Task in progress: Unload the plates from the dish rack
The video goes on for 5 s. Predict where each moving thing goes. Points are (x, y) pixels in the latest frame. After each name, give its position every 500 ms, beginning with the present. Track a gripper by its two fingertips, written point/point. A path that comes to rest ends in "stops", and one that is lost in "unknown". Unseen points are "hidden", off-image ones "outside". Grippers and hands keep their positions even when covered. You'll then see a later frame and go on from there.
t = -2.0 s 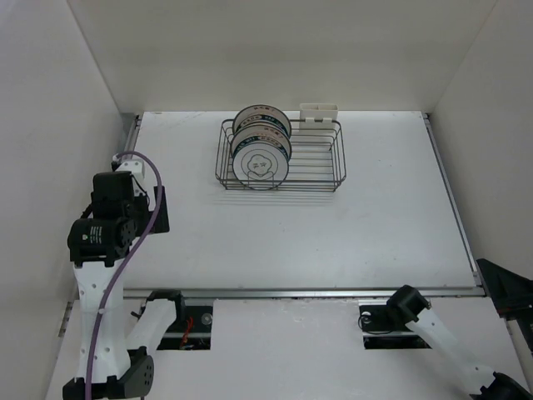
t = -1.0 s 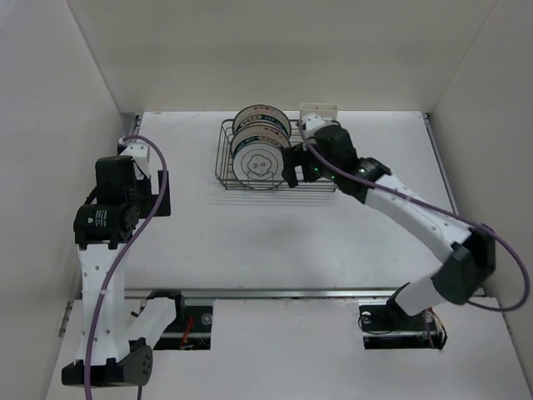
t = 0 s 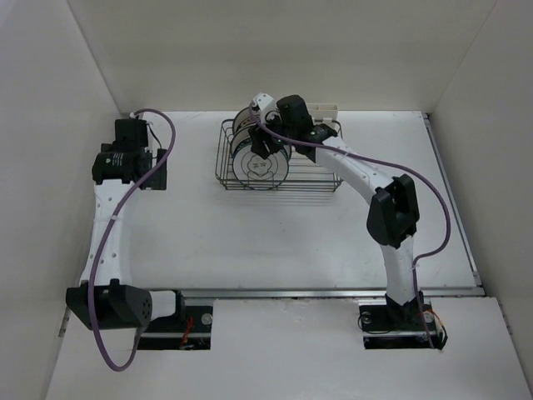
wire dish rack: (281, 153) (278, 156) (274, 160) (273, 162) (273, 162) (273, 158) stops
white plate with cloud outline: (261, 166) (255, 165) (265, 144) (276, 155) (279, 217) (276, 238) (279, 236) (283, 236) stops
robot's left gripper: (114, 183)/(153, 185) (114, 180)/(153, 181) (122, 181)/(160, 181) (170, 153)/(198, 154) (208, 157)/(214, 157) (211, 162)/(214, 161) (214, 166)/(216, 165) (203, 169)/(216, 162) (185, 145)/(208, 140) (168, 154)/(196, 153) (164, 158)/(192, 157)
robot's right gripper: (252, 149)/(263, 138) (259, 151)/(260, 150) (269, 136)/(269, 135) (286, 143)/(286, 142) (290, 226)/(290, 226) (283, 223)/(283, 223) (288, 221)/(291, 221) (295, 216)/(310, 213) (282, 154)/(301, 143) (266, 142)/(276, 136) (268, 145)/(276, 139)

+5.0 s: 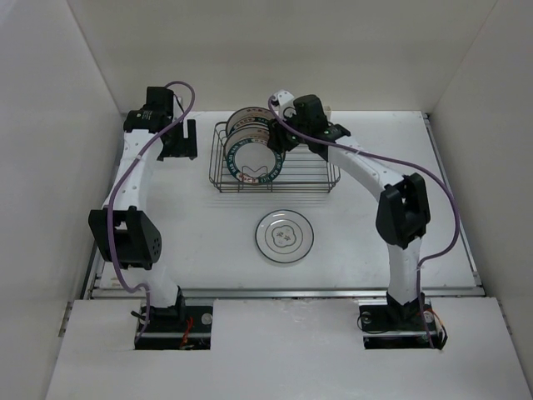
green-rimmed plate: (254, 160) (254, 160) (250, 157) (263, 124) (281, 235) (283, 237) (284, 237) (292, 235) stops
robot's left gripper: (164, 158)/(192, 157) (166, 160)/(193, 159) (167, 162)/(195, 161) (179, 160)/(204, 159) (209, 169)/(211, 169) (209, 171)/(212, 171) (213, 173)/(215, 172) (213, 173)/(215, 172) (211, 166)/(213, 166) (207, 165)/(213, 164) (216, 133)/(236, 141)
robot's right gripper: (268, 145)/(276, 139) (263, 147)/(271, 141) (266, 146)/(266, 146) (286, 119)/(286, 119) (300, 236)/(300, 236) (302, 228)/(302, 228) (302, 232)/(307, 232) (308, 230)/(323, 229) (313, 230)/(324, 229) (311, 224)/(322, 223) (311, 217)/(321, 215)

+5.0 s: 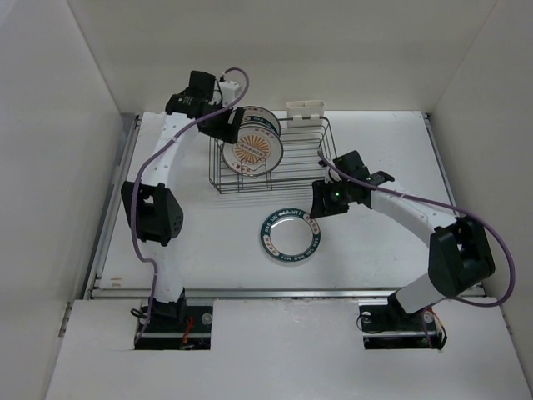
wire dish rack: (273, 153) (273, 153) (281, 143) (281, 143) (281, 143) (278, 141) (273, 137) stops
orange sunburst plate: (252, 151) (252, 151) (261, 143) (259, 121) (245, 157) (225, 217) (216, 244) (218, 244) stops
orange sunburst plate: (252, 146) (252, 146) hidden (258, 141) (258, 141) (257, 137) (253, 130) stops
green-rimmed plate: (252, 140) (252, 140) hidden (256, 135) (256, 135) (255, 131) (253, 123) stops
orange sunburst plate: (252, 132) (252, 132) (253, 127) (253, 127) (253, 127) (253, 123) (252, 115) stops
robot's left gripper: (216, 133)/(236, 141) (236, 135)/(246, 141) (241, 139)/(243, 140) (236, 121)/(238, 122) (214, 132)/(216, 133) (200, 225)/(201, 227) (192, 237)/(193, 238) (196, 235)/(199, 236) (191, 222)/(198, 224) (182, 183)/(196, 185) (196, 161)/(212, 161)
robot's right gripper: (311, 217)/(321, 215) (311, 216)/(322, 214) (311, 217)/(322, 214) (302, 153)/(317, 151) (339, 110)/(358, 114) (329, 128)/(343, 130) (330, 138)/(330, 138) (330, 141)/(330, 141) (328, 144)/(332, 145) (302, 121)/(320, 117) (272, 121)/(284, 116)

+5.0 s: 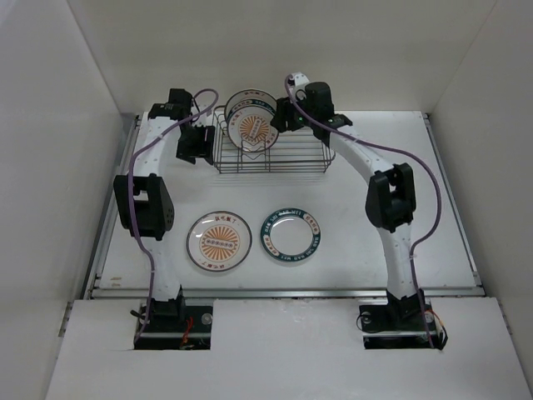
orange sunburst plate: (253, 129) (253, 129) (253, 129) (253, 129) (251, 126) (255, 118) (262, 120) (283, 230) (292, 232) (295, 232) (290, 233)
robot's left gripper: (196, 162)/(212, 163) (192, 170)/(208, 170) (190, 167)/(207, 168) (189, 167)/(206, 168) (188, 167)/(205, 168) (188, 167)/(205, 168) (188, 157)/(205, 158) (208, 111)/(224, 115) (220, 103)/(235, 108) (223, 114)/(238, 120) (222, 114)/(237, 121)
robot's right gripper: (271, 123)/(283, 118) (269, 126)/(274, 124) (268, 123)/(276, 119) (265, 117)/(274, 113) (269, 125)/(271, 124) (274, 112)/(275, 112) (286, 122)/(287, 122) (305, 221)/(305, 221) (314, 223)/(315, 223) (321, 219)/(328, 220) (321, 225)/(321, 225)

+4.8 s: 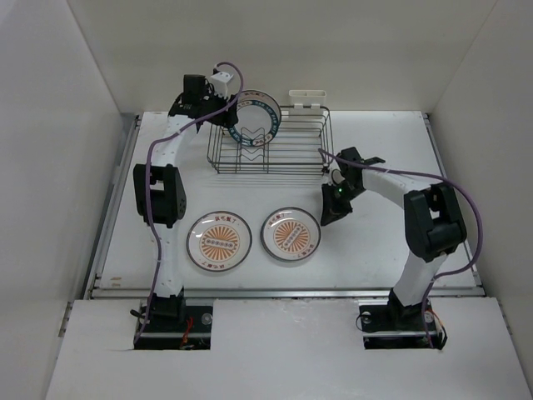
green-rimmed plate: (253, 123) (253, 123) (253, 123) (256, 121) (259, 124) (266, 142) (276, 176) (281, 203) (287, 230) (289, 236) (289, 236)
robot's left gripper: (222, 114)/(238, 120) (223, 113)/(238, 121) (232, 116)/(245, 123) (237, 114)/(240, 116) (240, 113)/(242, 115) (243, 100)/(244, 101) (266, 177)/(266, 179) (273, 207)/(274, 208) (273, 205)/(281, 215) (270, 193)/(279, 204) (200, 152)/(220, 157)
robot's right gripper: (322, 224)/(323, 224) (324, 219)/(324, 219) (317, 189)/(317, 189) (319, 198)/(320, 198) (322, 199)/(323, 199) (322, 194)/(322, 194) (348, 163)/(348, 163) (352, 167)/(353, 168) (346, 166)/(351, 167) (315, 109)/(325, 110) (274, 96)/(288, 93)

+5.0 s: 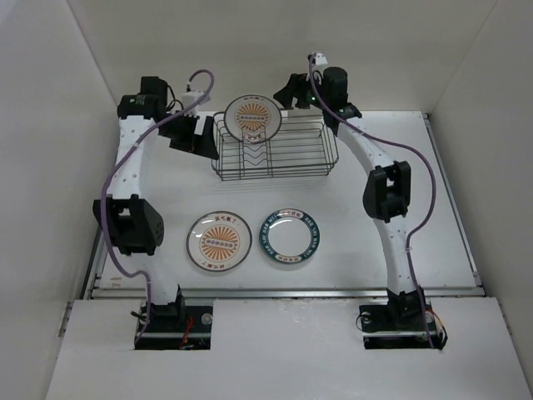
orange sunburst plate: (253, 119) (252, 119) (251, 118) (257, 93) (238, 143) (232, 208) (227, 233) (221, 241) stops
robot's left gripper: (200, 152)/(220, 157) (186, 155)/(209, 156) (184, 156)/(208, 157) (186, 156)/(210, 156) (151, 150)/(180, 144) (121, 162)/(152, 151) (118, 160)/(152, 149) (122, 161)/(155, 150) (119, 161)/(153, 150) (100, 167)/(134, 150) (98, 169)/(131, 150)
robot's right gripper: (273, 96)/(288, 93) (264, 104)/(269, 102) (265, 104)/(268, 102) (272, 81)/(274, 80) (257, 89)/(257, 88) (231, 184)/(232, 183) (228, 206)/(229, 206) (220, 208)/(225, 204) (226, 195)/(237, 187) (355, 118)/(389, 126) (403, 136)/(435, 154)

